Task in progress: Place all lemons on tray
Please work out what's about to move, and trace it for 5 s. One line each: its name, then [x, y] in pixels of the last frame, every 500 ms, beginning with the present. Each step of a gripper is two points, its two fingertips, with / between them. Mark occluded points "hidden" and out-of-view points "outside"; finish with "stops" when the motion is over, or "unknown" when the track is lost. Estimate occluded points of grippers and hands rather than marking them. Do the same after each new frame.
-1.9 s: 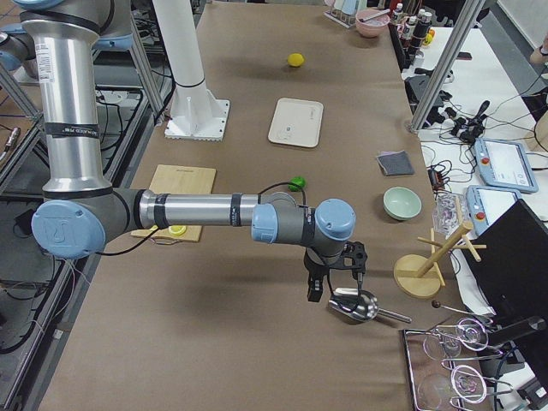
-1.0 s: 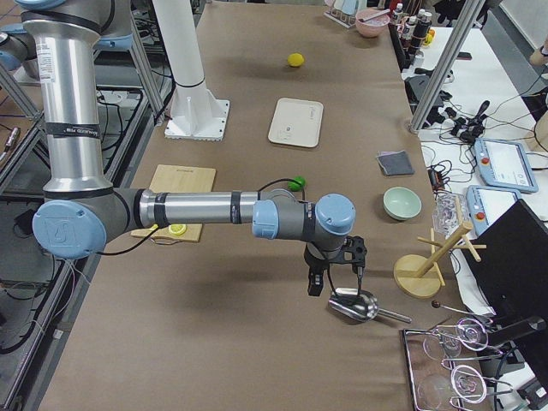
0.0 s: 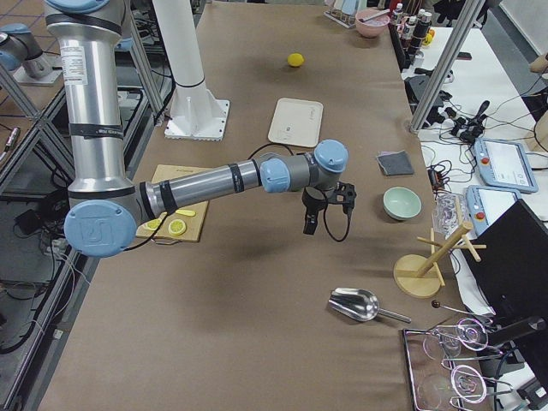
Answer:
green lime: hidden hidden [296, 183] [296, 183] [297, 180] [298, 178] [299, 165] [298, 145] [298, 131] stops
yellow lemon: [295, 60] [295, 60] [295, 60] [295, 60] [295, 60] [295, 60] [295, 60] [295, 61] [296, 59] [296, 55] [300, 49]
right gripper: [308, 235]/[310, 229] [310, 210]/[312, 205] [310, 188]/[313, 183] [305, 190]/[308, 183] [303, 187]/[306, 180] [301, 184]/[304, 176] [300, 171]/[303, 164] [299, 151]/[303, 143] [299, 137]/[302, 129] [299, 136]/[302, 129] [303, 144]/[306, 137]
left gripper: outside outside [311, 24]/[313, 20] [301, 36]/[302, 31] [300, 46]/[301, 40] [299, 55]/[299, 50] [298, 61]/[298, 55] [297, 62]/[298, 56] [297, 62]/[297, 55] [297, 58]/[298, 51] [302, 52]/[302, 45]

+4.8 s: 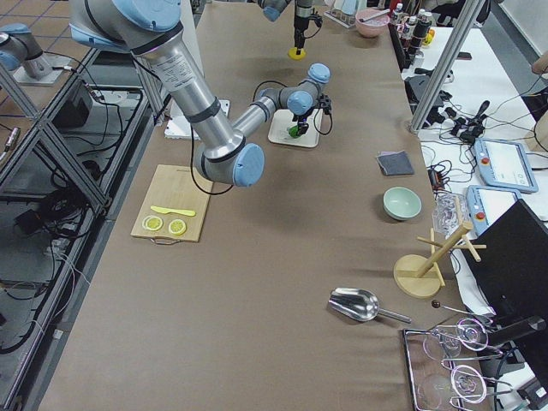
yellow lemon: [296, 53] [305, 43] [312, 36] [311, 60] [309, 84] [306, 102] [301, 108] stops
right gripper: [299, 135]/[301, 128] [308, 155]/[311, 149] [316, 176]/[320, 171] [314, 207]/[316, 202] [311, 237]/[312, 233] [309, 262]/[309, 257] [307, 274]/[307, 269] [306, 276]/[306, 271] [305, 277]/[305, 272] stops
left gripper: [298, 56]/[299, 49] [306, 46]/[307, 39] [314, 39]/[315, 32] [313, 63]/[313, 56] [311, 88]/[312, 80] [308, 106]/[309, 98] [302, 111]/[304, 103] [306, 96]/[307, 89] [310, 81]/[311, 75] [309, 62]/[310, 57] [304, 40]/[305, 35]

